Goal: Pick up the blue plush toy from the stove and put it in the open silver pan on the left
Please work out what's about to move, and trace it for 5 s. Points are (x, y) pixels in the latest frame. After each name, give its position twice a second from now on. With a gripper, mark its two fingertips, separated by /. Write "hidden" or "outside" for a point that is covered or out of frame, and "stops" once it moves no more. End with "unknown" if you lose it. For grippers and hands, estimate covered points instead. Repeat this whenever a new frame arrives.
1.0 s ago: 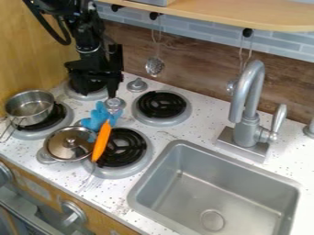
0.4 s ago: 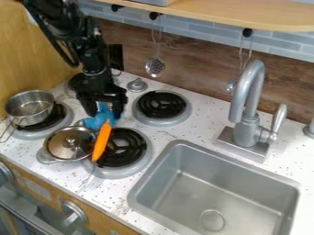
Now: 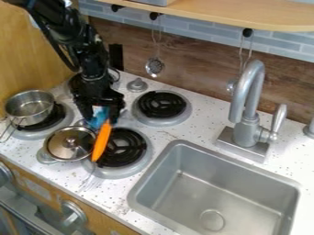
blue plush toy: (102, 118) (103, 117) (102, 106) (97, 90) (91, 81) (66, 79) (41, 77) (19, 85) (12, 97) (22, 105) (25, 105)
black robot gripper: (88, 120)/(113, 123) (91, 122)/(110, 124) (93, 112)/(105, 113) (88, 96)/(101, 98) (82, 86)/(95, 88) (58, 85)/(71, 86) (34, 84)/(47, 85) (13, 92)/(27, 91) (6, 102)/(21, 102) (14, 107)/(30, 105) (13, 95)/(35, 93)

